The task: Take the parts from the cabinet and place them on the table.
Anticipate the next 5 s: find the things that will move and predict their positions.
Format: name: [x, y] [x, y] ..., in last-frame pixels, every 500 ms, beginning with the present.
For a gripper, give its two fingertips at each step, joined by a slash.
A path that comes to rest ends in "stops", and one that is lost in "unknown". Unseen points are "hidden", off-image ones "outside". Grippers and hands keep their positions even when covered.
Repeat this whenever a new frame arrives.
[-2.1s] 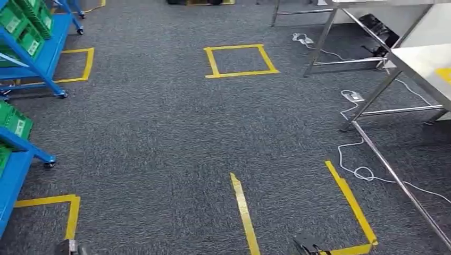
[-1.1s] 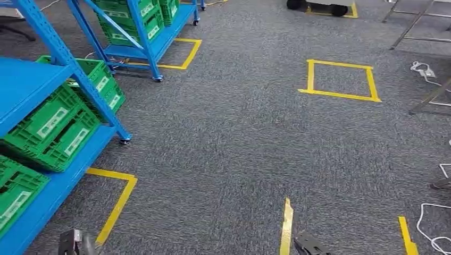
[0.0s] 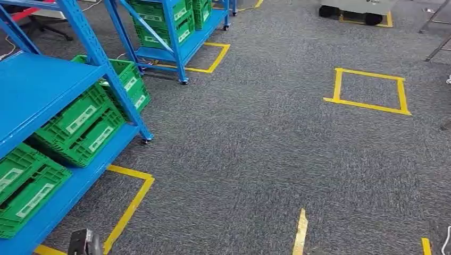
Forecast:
left gripper: [78, 232]/[87, 230] [83, 232]/[92, 230] [77, 237]/[86, 235] [68, 242]/[77, 240] [64, 244]/[73, 242] [62, 245]/[71, 244] [63, 246]/[71, 244] [62, 245]/[71, 243] [60, 241]/[69, 239] stops
right gripper: outside [307, 249]/[316, 244] [300, 242]/[308, 237] [292, 237]/[300, 230] [289, 235]/[297, 228] [288, 233]/[296, 226] [289, 234]/[297, 227] [288, 235]/[296, 227] [286, 233]/[294, 227] stops

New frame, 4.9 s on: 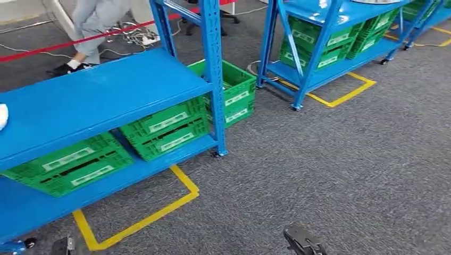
left gripper: [59, 240]/[68, 238] [60, 241]/[69, 239] [62, 243]/[70, 240] [63, 244]/[71, 242] [58, 244]/[67, 242] [60, 243]/[69, 241] outside [3, 252]/[11, 250] stops
right gripper: [285, 231]/[292, 225] [284, 231]/[292, 225] [284, 231]/[292, 225] [284, 230]/[292, 225] [285, 232]/[293, 226] [294, 225]/[304, 220] [312, 216]/[324, 212] [319, 210]/[330, 207] stops

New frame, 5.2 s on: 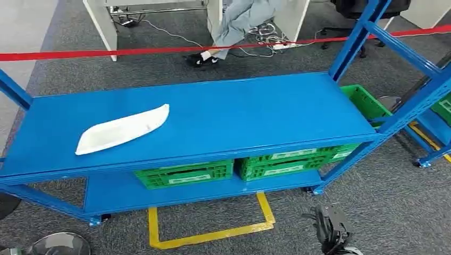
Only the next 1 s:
right gripper: [317, 209]/[329, 206] [317, 219]/[329, 215] [318, 229]/[328, 224]

